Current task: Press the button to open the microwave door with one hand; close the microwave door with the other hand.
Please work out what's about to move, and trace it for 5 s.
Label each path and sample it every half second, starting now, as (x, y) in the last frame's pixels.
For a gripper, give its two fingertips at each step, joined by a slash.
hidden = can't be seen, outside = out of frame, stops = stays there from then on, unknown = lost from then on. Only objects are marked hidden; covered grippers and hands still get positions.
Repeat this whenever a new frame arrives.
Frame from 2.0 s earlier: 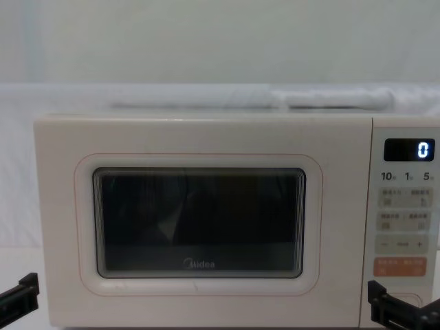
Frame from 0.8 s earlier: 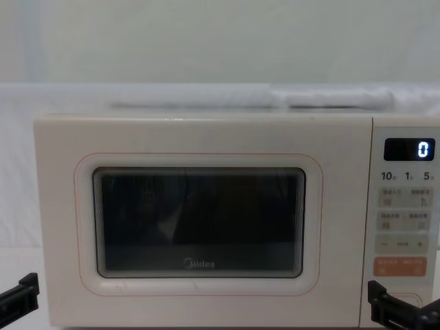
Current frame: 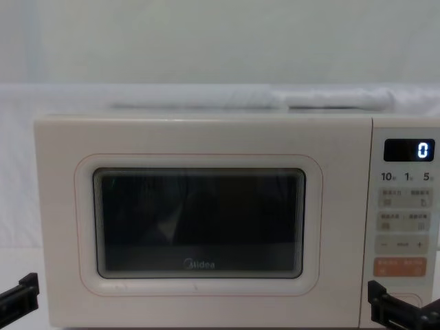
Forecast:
right gripper: (373, 289)/(439, 275) (383, 285)/(434, 276) (402, 283)/(421, 279) (408, 283)/(419, 281) (410, 283)/(419, 281) (411, 282)/(419, 281) (412, 285)/(420, 284) (409, 310)/(418, 308) (397, 329)/(406, 328) (387, 325)/(396, 323) (388, 315)/(396, 314)

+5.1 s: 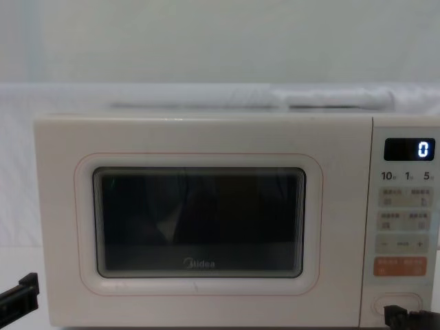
cream microwave door with window: (203, 221) (203, 221) (203, 221) (203, 221) (203, 221) (203, 221) (186, 224) (157, 230) (31, 230) stops
right gripper: (388, 313)/(396, 312) (396, 311)/(404, 309) (395, 307)/(403, 306) (393, 305)/(401, 304) (393, 305)/(401, 304) (391, 303)/(400, 302) (389, 300)/(397, 298) (386, 296)/(395, 295) (392, 303)/(400, 302) (399, 312)/(407, 311) (410, 306)/(418, 304)

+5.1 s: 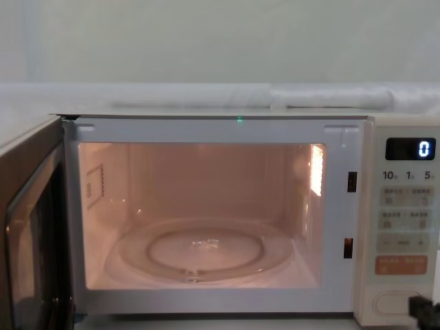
right gripper: (412, 305)/(420, 303) outside outside outside outside outside (434, 255)/(439, 254) stops

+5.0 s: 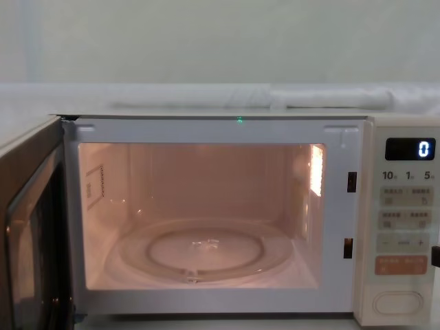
cream microwave door with window: (30, 230) (30, 230) (30, 230) (30, 230) (61, 230) (113, 231) (166, 231) (185, 230) (205, 229) (216, 228) (214, 226)
left gripper: outside outside outside outside outside outside (115, 168)/(107, 164) (182, 160)/(173, 156) (249, 151)/(240, 148) (311, 149)/(302, 146) (350, 155)/(341, 153)

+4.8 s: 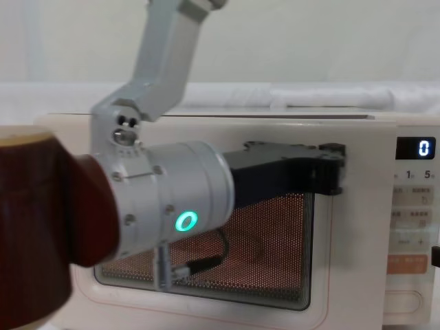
cream microwave door with window: (215, 227) (213, 225) (210, 222) (207, 221) stops
left gripper: (342, 153)/(333, 150) (362, 159)/(353, 157) (348, 142)/(339, 140) (356, 142)/(347, 140) (350, 146)/(342, 143) (346, 140)/(338, 138) (345, 146)/(337, 144) (294, 170)/(285, 167) (174, 181)/(165, 179) (53, 192)/(44, 190) outside

